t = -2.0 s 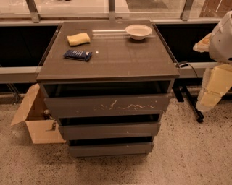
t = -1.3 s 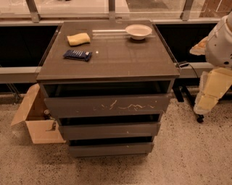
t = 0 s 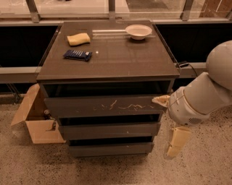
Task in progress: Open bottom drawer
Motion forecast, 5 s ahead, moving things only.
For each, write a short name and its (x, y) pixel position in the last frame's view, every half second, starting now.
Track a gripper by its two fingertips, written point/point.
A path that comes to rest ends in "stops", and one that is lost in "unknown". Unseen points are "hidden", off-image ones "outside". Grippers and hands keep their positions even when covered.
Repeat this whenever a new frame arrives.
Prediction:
robot gripper with yellow fingers: (152, 100)/(167, 158) (151, 111)/(164, 163) (146, 122)/(158, 167) (141, 128)/(153, 169) (138, 132)/(151, 170) (138, 135)/(150, 172) (138, 141)/(151, 176) (135, 145)/(148, 178) (132, 145)/(145, 175) (128, 144)/(140, 173) (125, 143)/(134, 172)

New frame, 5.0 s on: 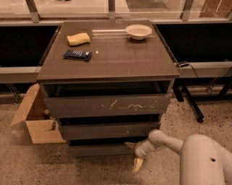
grey bottom drawer: (111, 147) (111, 147) (111, 148) (111, 148) (111, 151) (111, 153) stops
robot gripper with yellow fingers: (125, 143)/(134, 172) (124, 141)/(131, 170) (123, 141)/(127, 164) (122, 143)/(124, 157) (121, 149)/(122, 155) (120, 155)/(121, 160) (120, 154)/(121, 159) (119, 150)/(121, 162) (119, 142)/(125, 172) (118, 146)/(125, 177) (117, 153)/(122, 176)

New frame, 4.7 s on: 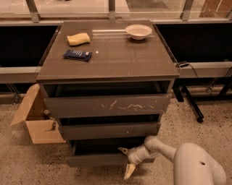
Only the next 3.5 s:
grey bottom drawer: (111, 153) (111, 154) (111, 157) (111, 161) (111, 163) stops
robot gripper with yellow fingers: (118, 148)/(125, 179) (117, 155)/(121, 174) (116, 162)/(119, 174) (116, 168)/(118, 176) (116, 172)/(117, 178) (115, 172)/(117, 178) (115, 165)/(121, 182) (115, 158)/(125, 184)

